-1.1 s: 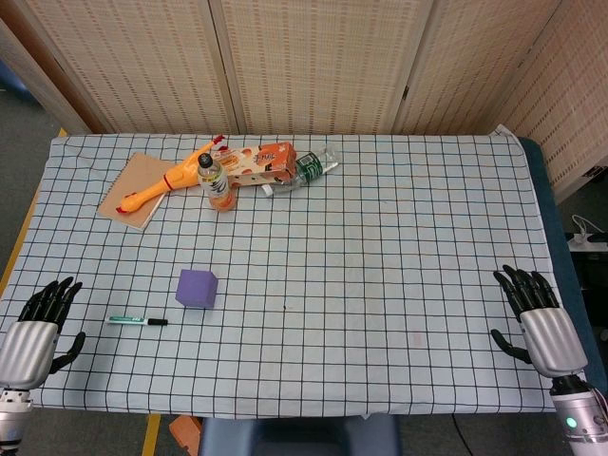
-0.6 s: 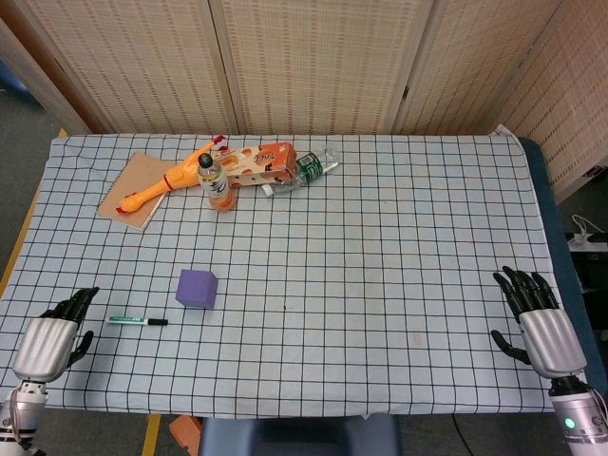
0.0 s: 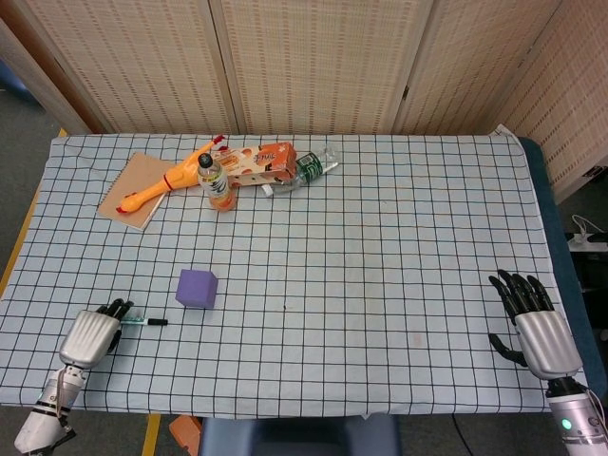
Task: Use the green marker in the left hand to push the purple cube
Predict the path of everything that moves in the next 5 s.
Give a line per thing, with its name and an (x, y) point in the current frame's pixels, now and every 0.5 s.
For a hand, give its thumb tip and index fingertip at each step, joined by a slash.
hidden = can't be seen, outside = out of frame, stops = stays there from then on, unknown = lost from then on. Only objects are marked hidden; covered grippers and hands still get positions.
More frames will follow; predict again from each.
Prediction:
green marker with black cap: (138, 321) (138, 321) (136, 324) (135, 322) (130, 305) (127, 286) (156, 286) (175, 283) (202, 283) (226, 283) (242, 279)
purple cube: (197, 289) (197, 289) (197, 289) (197, 289) (197, 289) (198, 289) (204, 288) (222, 287) (247, 286) (271, 286) (285, 281)
left robot hand: (119, 332)/(131, 303) (128, 329)/(139, 309) (131, 330)/(141, 312) (130, 328)/(138, 309) (124, 311)/(130, 293) (122, 293)/(127, 274) (153, 293)/(161, 274) (172, 290)/(180, 272) (197, 288)/(206, 271) (221, 289)/(231, 273) (237, 285)/(248, 268)
right robot hand: (491, 335)/(491, 277) (490, 338)/(488, 280) (490, 339)/(488, 281) (489, 341)/(485, 283) (489, 342)/(485, 284) (489, 341)/(486, 284) (491, 340)/(488, 282) (493, 341)/(491, 282) (494, 342)/(492, 283) (497, 343)/(495, 284) (502, 343)/(501, 283)

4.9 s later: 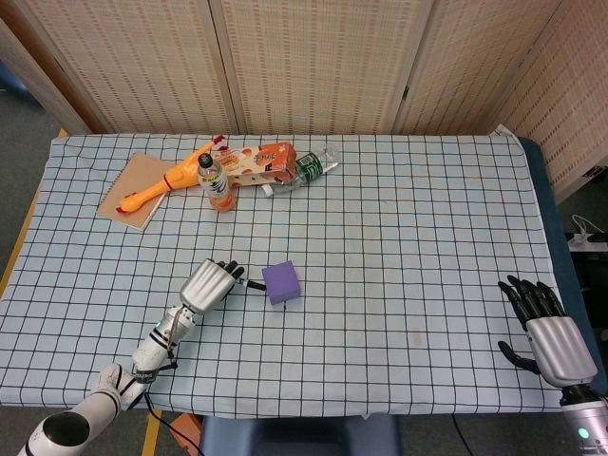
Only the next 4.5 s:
green marker with black cap: (237, 280) (260, 275) (265, 269) (260, 272) (254, 275) (266, 273) (269, 272) (226, 276) (171, 300) (171, 295)
purple cube: (281, 282) (301, 276) (305, 273) (301, 275) (298, 276) (309, 274) (313, 274) stops
left robot hand: (233, 286)/(243, 270) (256, 279)/(266, 262) (262, 275)/(274, 257) (257, 278)/(268, 261) (251, 281)/(262, 265) (263, 278)/(274, 262) (266, 277)/(277, 260) (223, 281)/(233, 265) (170, 307)/(179, 290) (167, 306)/(179, 286)
right robot hand: (501, 343)/(500, 283) (506, 342)/(507, 282) (515, 339)/(520, 278) (512, 340)/(515, 279) (508, 340)/(510, 280) (511, 340)/(513, 280) (511, 340)/(514, 280) (506, 342)/(506, 282) (493, 345)/(489, 286) (492, 345)/(489, 286)

